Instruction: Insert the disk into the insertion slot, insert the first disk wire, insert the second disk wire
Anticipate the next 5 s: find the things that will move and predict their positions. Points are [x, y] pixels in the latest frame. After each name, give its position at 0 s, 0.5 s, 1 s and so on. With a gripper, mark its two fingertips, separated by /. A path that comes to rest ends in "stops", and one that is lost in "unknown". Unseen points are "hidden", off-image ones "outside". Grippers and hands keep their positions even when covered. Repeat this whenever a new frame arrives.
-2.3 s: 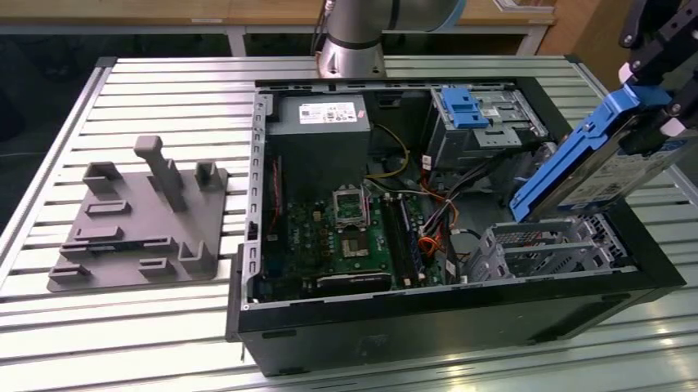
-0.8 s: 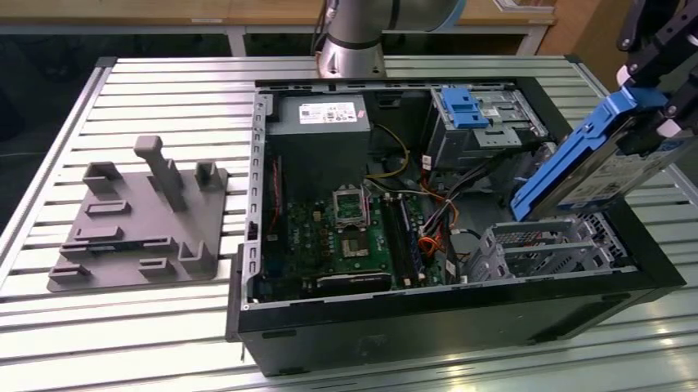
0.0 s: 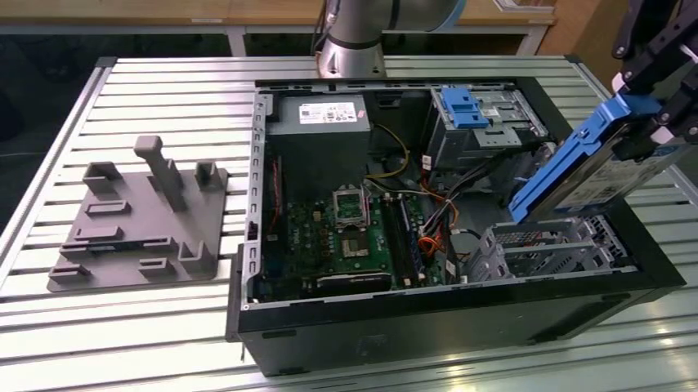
hard disk in blue caddy: [609, 162] [607, 165] [605, 168] [603, 170] [601, 173] [599, 176] [597, 178] [595, 181] [593, 184] [591, 187] [589, 189]
gripper: [605, 123]/[624, 149] [603, 126]/[622, 152] [601, 129]/[620, 155] [599, 132]/[617, 158] [597, 136]/[615, 162] [595, 140]/[612, 166] [592, 143]/[609, 169] [590, 146]/[606, 172] [587, 149]/[603, 175] [585, 153]/[601, 178] [583, 156]/[598, 181]

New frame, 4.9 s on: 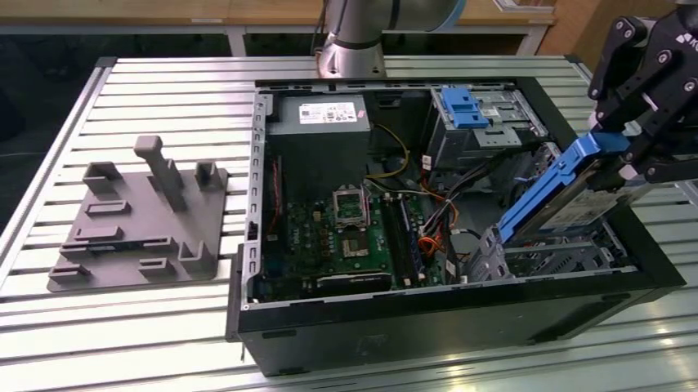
hard disk in blue caddy: [589, 188] [587, 191] [585, 194] [583, 196] [580, 198] [577, 201] [574, 205] [568, 209] [559, 217] [549, 227] [538, 238]
gripper: [583, 155]/[599, 181] [581, 158]/[596, 184] [579, 161]/[594, 187] [577, 164]/[591, 190] [574, 168]/[589, 193] [572, 172]/[586, 197] [568, 178]/[582, 203] [564, 185]/[577, 210] [562, 182]/[579, 213] stops

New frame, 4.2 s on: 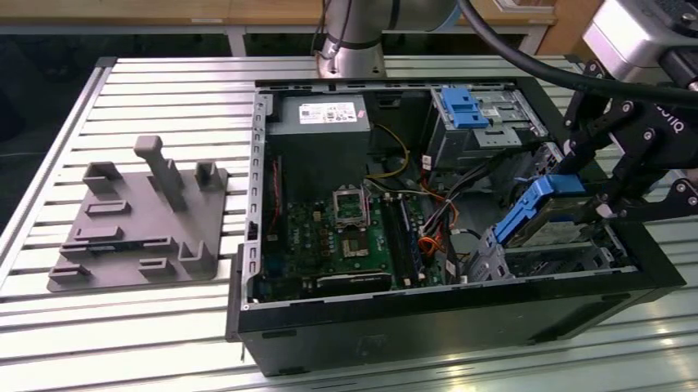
hard disk in blue caddy: [555, 220] [545, 231] [534, 242] [523, 254] [519, 258] stops
gripper: [561, 179]/[581, 216] [561, 179]/[581, 216] [560, 177]/[583, 218] [558, 169]/[589, 224] [558, 169]/[589, 224] [558, 169]/[589, 224] [558, 169]/[589, 224] [558, 169]/[589, 224] [557, 169]/[589, 224] [557, 169]/[589, 224] [560, 178]/[595, 231]

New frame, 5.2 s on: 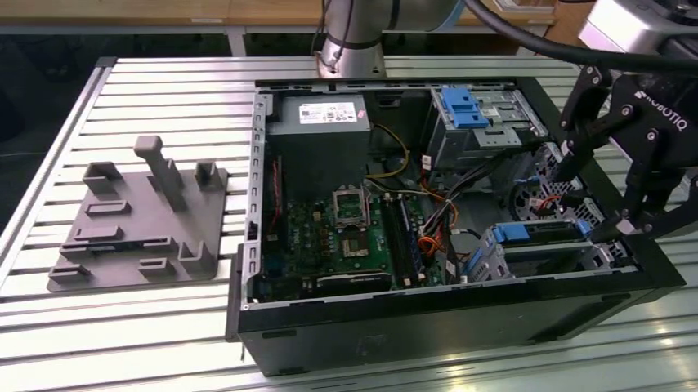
gripper: [561, 182]/[599, 235] [560, 183]/[601, 233] [549, 166]/[585, 211] [553, 165]/[590, 208] [567, 176]/[611, 218] [575, 180]/[620, 221] [574, 179]/[617, 219] [566, 175]/[606, 212] [555, 167]/[590, 198] [554, 169]/[580, 193] [559, 170]/[585, 194]

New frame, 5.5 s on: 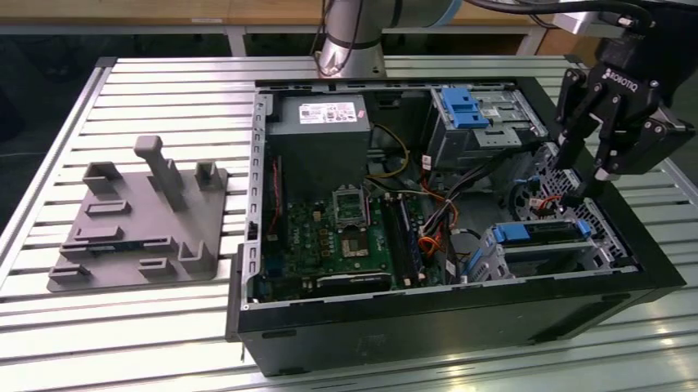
gripper: [561, 170]/[586, 194] [558, 171]/[579, 195] [566, 172]/[587, 196] [570, 175]/[590, 199] [569, 176]/[589, 201] [570, 180]/[590, 205] stops

